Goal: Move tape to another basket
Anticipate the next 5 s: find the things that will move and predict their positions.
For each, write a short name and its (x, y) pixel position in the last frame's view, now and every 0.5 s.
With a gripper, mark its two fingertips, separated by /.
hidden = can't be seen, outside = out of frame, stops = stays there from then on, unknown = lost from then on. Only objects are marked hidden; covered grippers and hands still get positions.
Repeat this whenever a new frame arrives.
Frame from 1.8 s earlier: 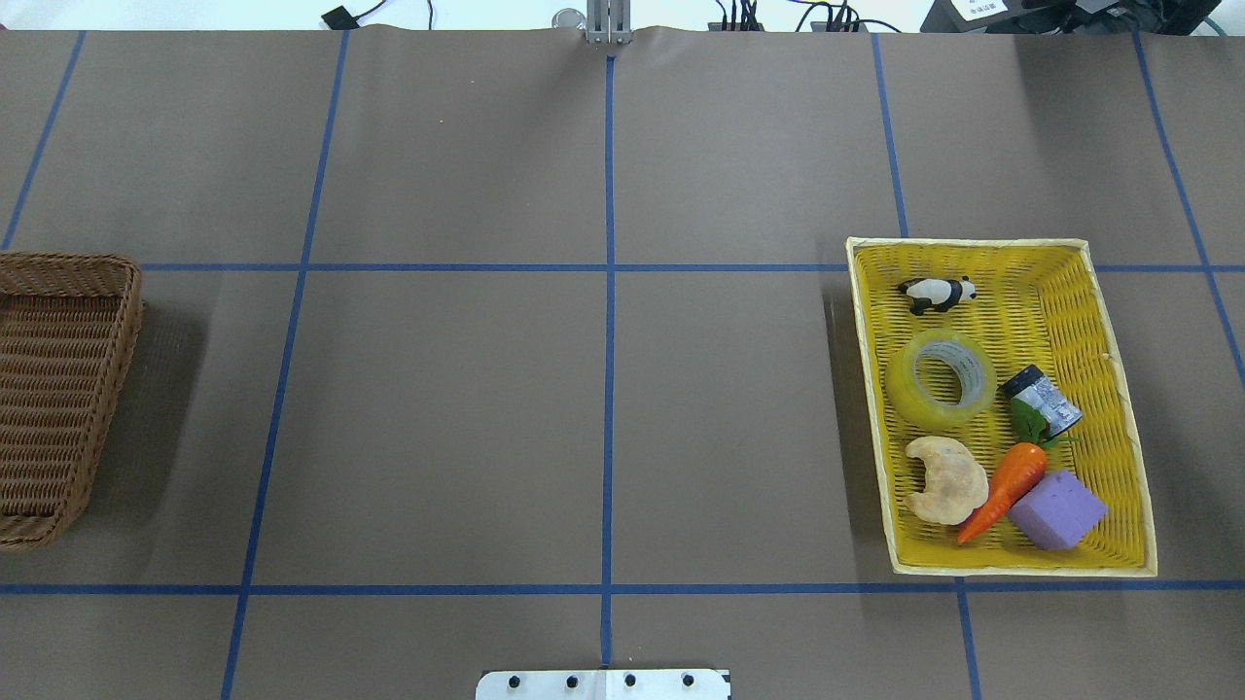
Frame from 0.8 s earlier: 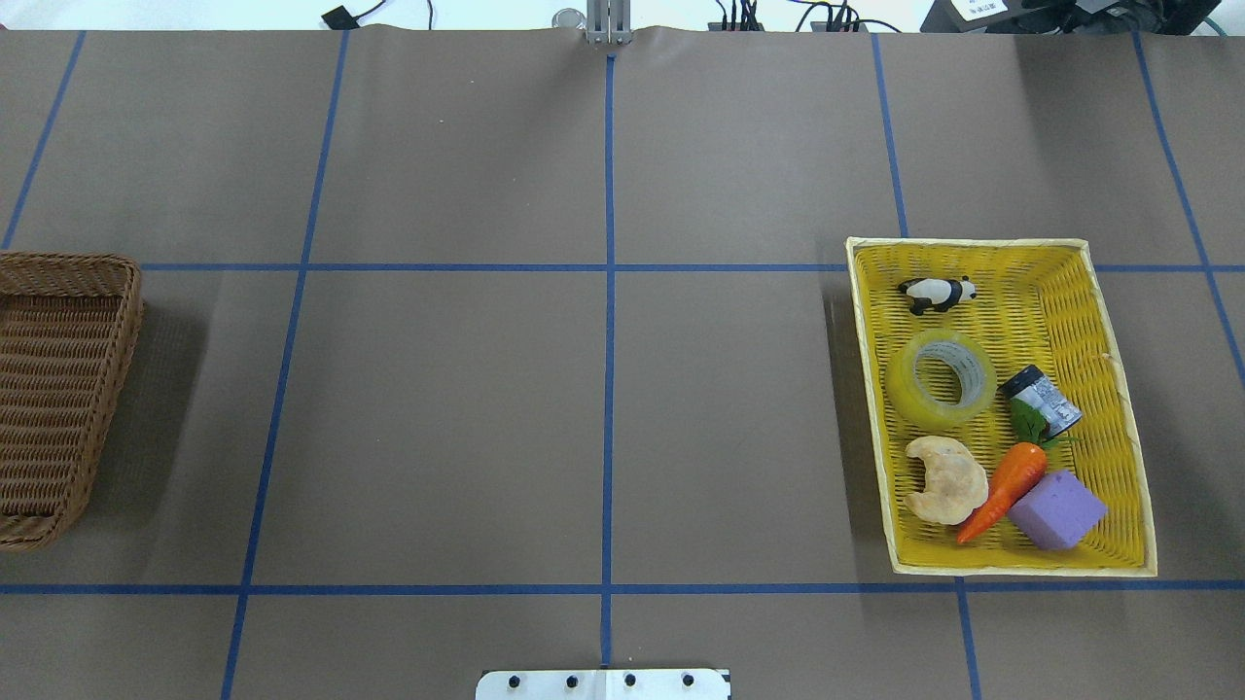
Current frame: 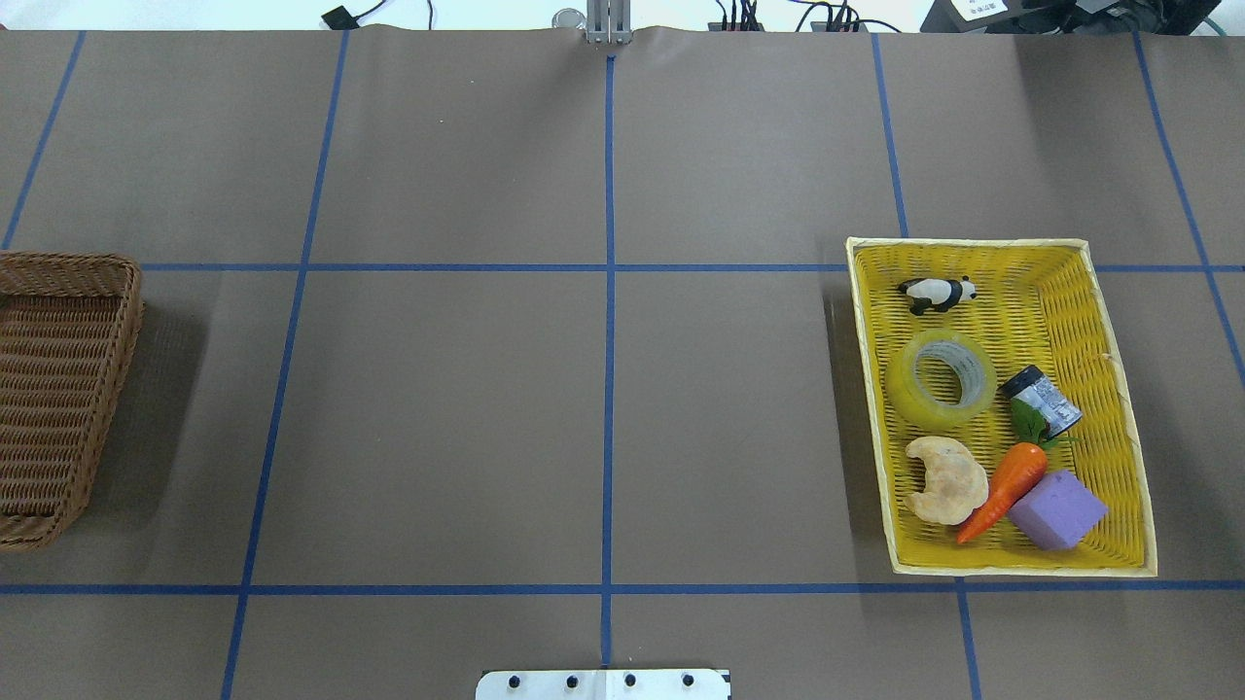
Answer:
yellow tape roll: (941, 379) (941, 379) (941, 379) (941, 379) (941, 379) (941, 376) (939, 373) (937, 373) (940, 370) (940, 347) (919, 298)
robot's right gripper: outside (1238, 268)/outside (1185, 286)/(1241, 262) (1097, 303)/(1146, 276) (969, 326)/(1022, 304) (944, 347)/(994, 324) (935, 356)/(977, 335) (950, 360)/(980, 346) (966, 360)/(984, 352) (987, 327)/(999, 324) (946, 299)/(957, 300)

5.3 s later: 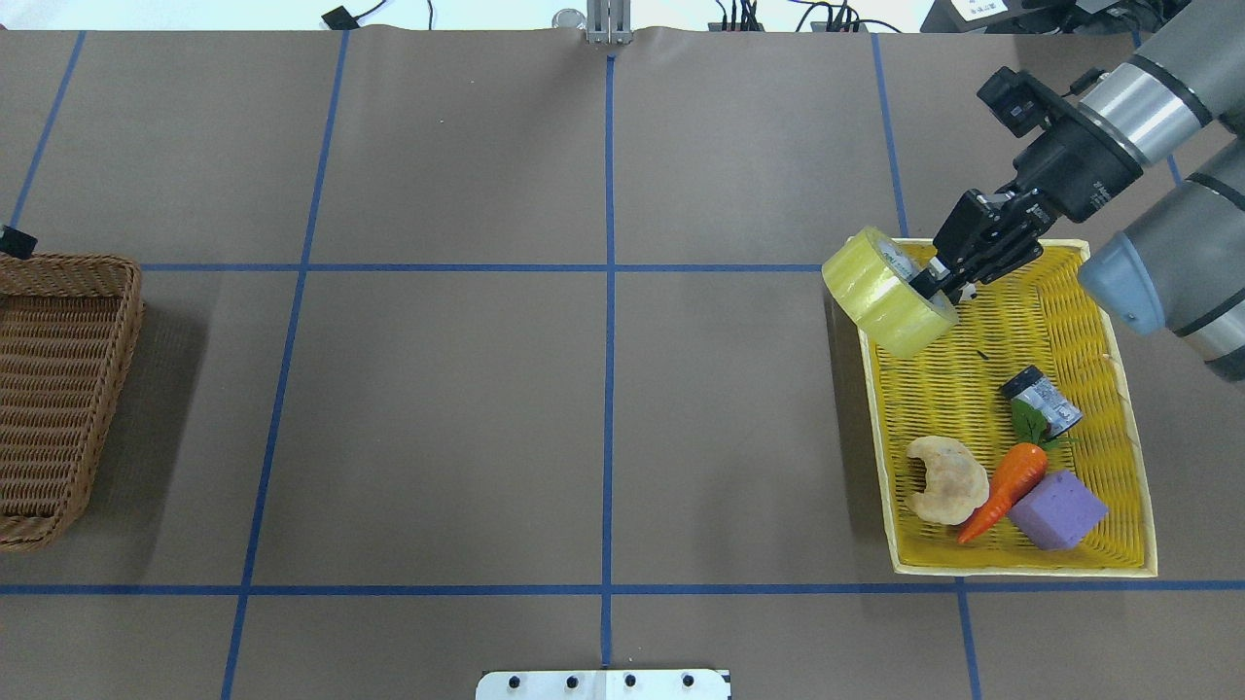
yellow tape roll: (889, 292) (881, 267) (857, 214) (824, 165) (791, 117) (746, 86) (661, 114) (632, 136) (616, 154) (610, 157) (606, 158)
robot's left gripper: outside/(34, 251) (194, 228)/(241, 210) (341, 214)/(397, 186) (406, 187)/(454, 137) (502, 167)/(534, 88) (543, 145)/(568, 58) (558, 138)/(570, 47) (584, 158)/(592, 67) (601, 154)/(609, 67) (615, 130)/(620, 87) (616, 120)/(618, 98)
robot's right gripper: (913, 298)/(922, 303) (896, 288)/(903, 296) (865, 240)/(870, 252) (844, 183)/(845, 198) (805, 133)/(803, 151) (720, 124)/(718, 141) (656, 151)/(655, 166) (627, 175)/(627, 190) (617, 191)/(617, 206) stops

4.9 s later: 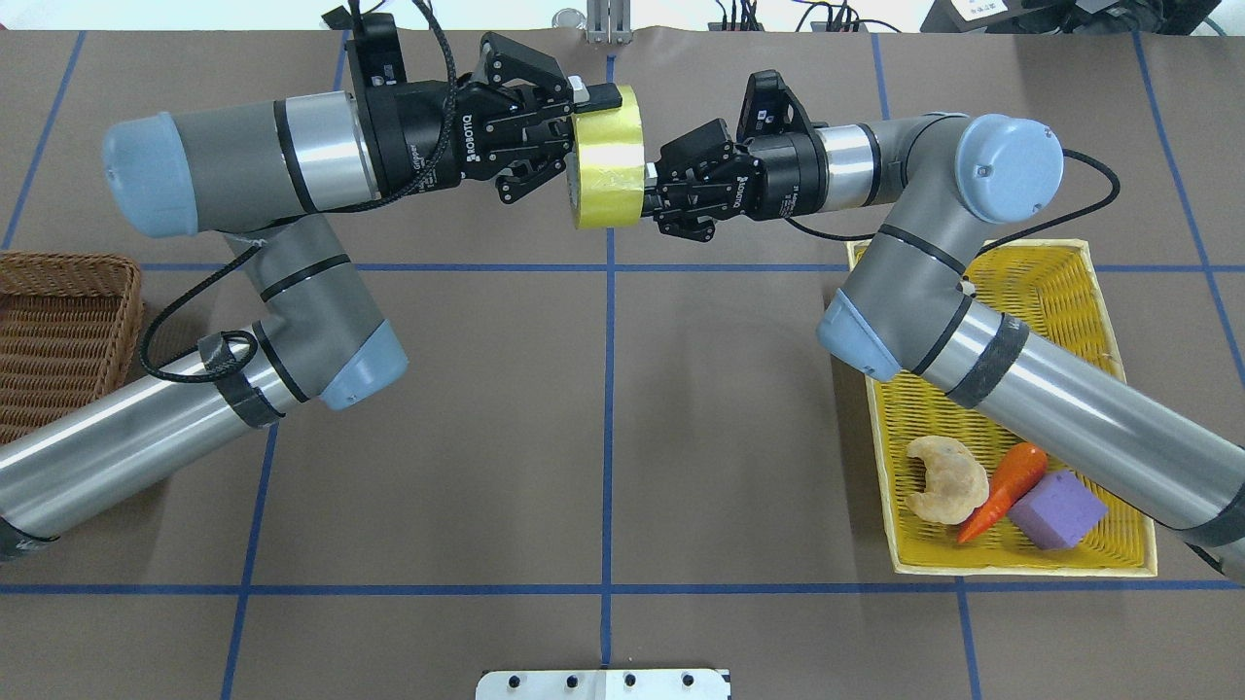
yellow tape roll: (607, 157) (595, 162) (547, 166) (322, 132) (138, 136) (29, 171) (6, 213) hidden (6, 360) (15, 373) (26, 382)
robot's left gripper: (616, 122)/(618, 96) (605, 128)/(606, 106) (552, 130)/(551, 109) (330, 94)/(330, 76) (151, 108)/(154, 97) (43, 160)/(52, 155) outside/(4, 209) outside (12, 341)/(30, 339) (43, 374)/(61, 372) (58, 380)/(76, 378)
robot's right gripper: (610, 193)/(610, 210) (632, 165)/(629, 224) (707, 160)/(700, 221) (815, 156)/(813, 205) (927, 148)/(937, 186) (984, 164)/(1017, 200) (1023, 180)/(1081, 207) (1038, 175)/(1101, 195) (1049, 176)/(1114, 193) (1072, 183)/(1142, 188) (1073, 181)/(1144, 186)

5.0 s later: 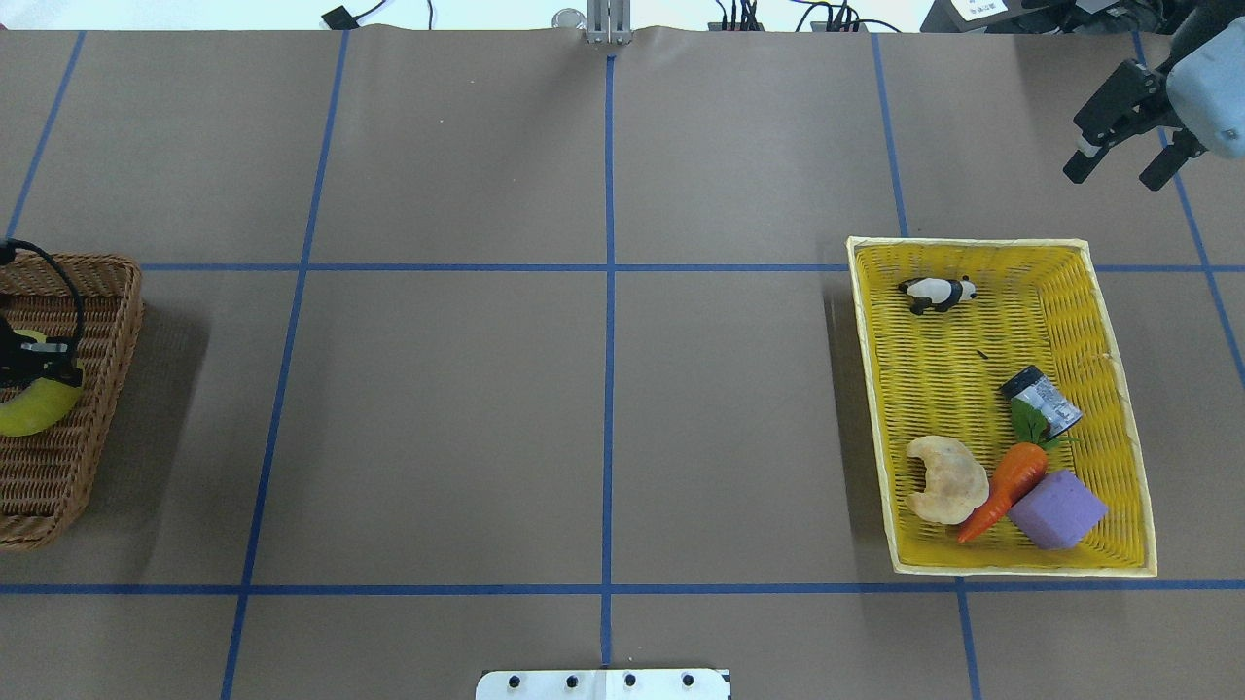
robot's left gripper: (58, 380)/(77, 379) (35, 383)/(89, 378) (9, 358)/(86, 354) outside outside outside outside stops
robot's right gripper: (1072, 181)/(1144, 186) (1066, 180)/(1137, 186) (1066, 176)/(1137, 181) (1128, 175)/(1207, 167) (1224, 228)/outside outside outside outside outside stops

